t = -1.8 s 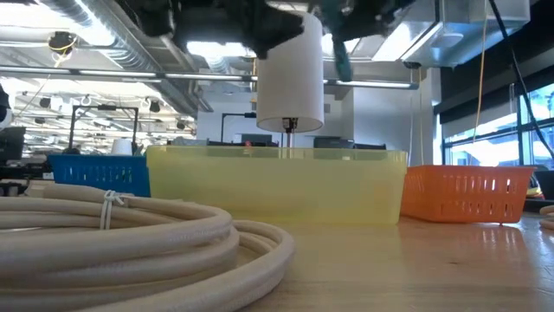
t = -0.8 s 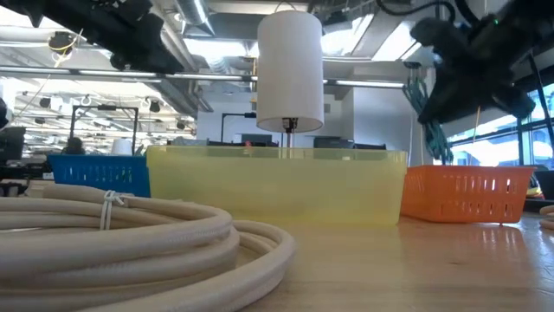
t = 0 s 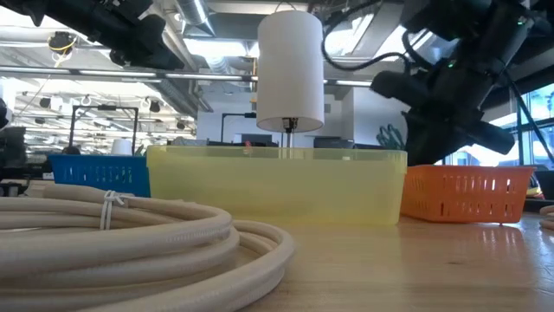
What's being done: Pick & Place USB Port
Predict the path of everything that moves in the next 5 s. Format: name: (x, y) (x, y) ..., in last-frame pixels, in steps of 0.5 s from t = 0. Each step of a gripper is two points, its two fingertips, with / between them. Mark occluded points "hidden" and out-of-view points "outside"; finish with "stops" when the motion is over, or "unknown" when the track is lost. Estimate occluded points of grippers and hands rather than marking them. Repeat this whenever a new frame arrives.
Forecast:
coiled white cable: hidden hidden hidden hidden hidden hidden hidden hidden hidden (372, 18) (360, 13)
robot's left gripper: (176, 68)/(183, 67) (176, 68)/(183, 67) (176, 68)/(183, 67) (176, 68)/(183, 66) (176, 68)/(184, 66) (181, 66)/(187, 63) (181, 67)/(187, 63) (181, 69)/(186, 65) (182, 71)/(187, 67) (236, 37)/(233, 24) outside
robot's right gripper: (402, 174)/(405, 175) (407, 191)/(410, 192) (398, 187)/(420, 192) (373, 117)/(390, 118) (415, 136)/(427, 128) (423, 181)/(433, 175) (435, 210)/(443, 207) (433, 179)/(434, 177) (413, 100)/(415, 99) (363, 14)/(364, 16) outside

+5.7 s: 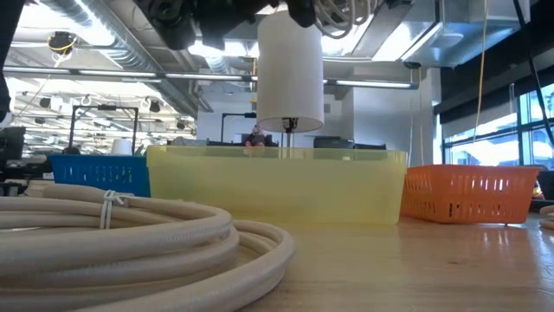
coiled white cable: (345, 5) (343, 5) (338, 12) (325, 28) (274, 62) (286, 86) (298, 109) (307, 133) (303, 157) (299, 181) (296, 196)
robot's left gripper: outside outside outside outside (281, 56)/(281, 53) (271, 128)/(269, 128) (294, 134)/(292, 133) (293, 160)/(290, 159) (310, 191)/(308, 191) (296, 198)/(281, 198) (280, 84)/(268, 71)
robot's right gripper: outside outside outside/(341, 4) (368, 5)/(378, 8) (388, 15)/(401, 15) (389, 19)/(403, 18) (394, 26)/(408, 25) (393, 26)/(408, 26) (393, 26)/(408, 26) (394, 26)/(409, 26) (397, 30)/(411, 29)

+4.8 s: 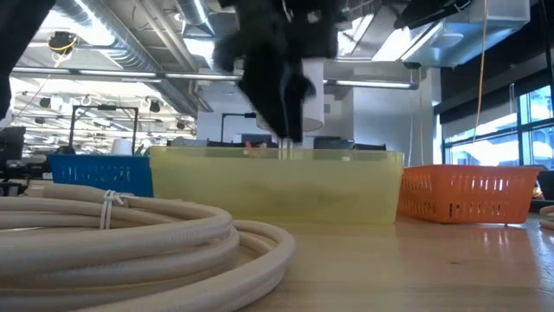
purple cable bundle: hidden hidden hidden hidden hidden hidden (22, 179) (80, 145) (138, 111) (151, 137) hidden
robot's left gripper: (297, 142)/(283, 137) (213, 55)/(209, 44) (95, 104)/(106, 90) (11, 147)/(40, 134) outside outside outside (116, 87)/(117, 87) (163, 96)/(164, 96) (164, 141)/(165, 141) (165, 169)/(166, 169)
robot's right gripper: (395, 28)/(409, 27) (403, 38)/(417, 36) (404, 39)/(418, 37) (404, 40)/(419, 38) (406, 42)/(420, 39) (406, 41)/(420, 40) (405, 41)/(420, 40) (403, 39)/(419, 39) (403, 38)/(418, 39) (406, 42)/(420, 40) (407, 43)/(421, 41)

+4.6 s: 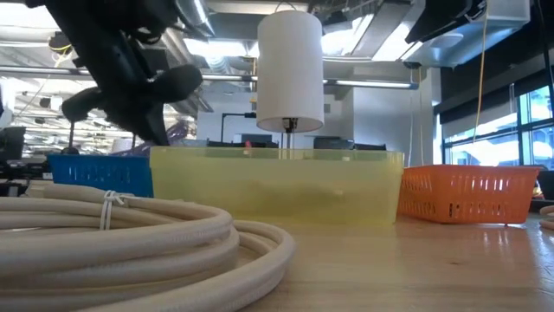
robot's left gripper: (163, 147)/(164, 147) (163, 174)/(164, 174) (161, 174)/(171, 173) (174, 107)/(190, 100) (150, 55)/(161, 52) (137, 52)/(147, 51) (137, 52)/(147, 52) (137, 55)/(146, 54) (137, 55)/(146, 54) (137, 54)/(146, 54) (138, 50)/(147, 50)
robot's right gripper: (406, 42)/(421, 40) (409, 45)/(422, 42) (409, 45)/(423, 43) (408, 44)/(424, 44) (381, 86)/(408, 93) (370, 133)/(391, 140) (365, 179)/(385, 184) (362, 196)/(382, 201) (370, 198)/(371, 198) (380, 151)/(380, 151) (410, 107)/(410, 107)

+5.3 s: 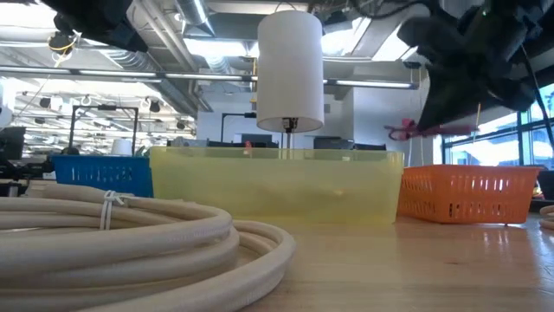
pink cable bundle: (428, 131) (443, 172) hidden hidden hidden hidden hidden hidden hidden hidden hidden
robot's left gripper: (138, 50)/(147, 50) (138, 51)/(147, 51) (139, 51)/(147, 51) (136, 61)/(143, 60) (99, 96)/(98, 99) (75, 139)/(70, 141) (86, 161)/(83, 163) (88, 184)/(85, 186) (88, 189)/(89, 191) (90, 190)/(92, 193) (87, 189)/(87, 190)
robot's right gripper: (420, 130)/(420, 130) (430, 176)/(430, 176) (412, 172)/(420, 173) (399, 103)/(418, 104) (392, 50)/(408, 45) (394, 56)/(409, 49) (393, 55)/(409, 48) (394, 56)/(409, 48) stops

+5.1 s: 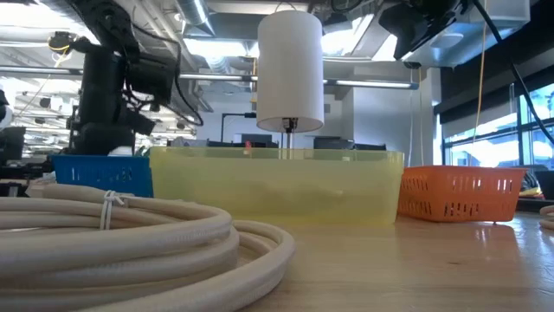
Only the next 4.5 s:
coiled white cable: hidden (132, 125) (184, 103) (224, 107) (245, 143) (256, 173) (259, 178) stops
robot's left gripper: (89, 181)/(90, 181) (128, 120)/(128, 120) (188, 61)/(188, 59) (221, 52)/(220, 51) (236, 116)/(235, 115) (226, 176)/(224, 176) (211, 107)/(205, 100) (137, 42)/(148, 35) (28, 110)/(37, 107) outside

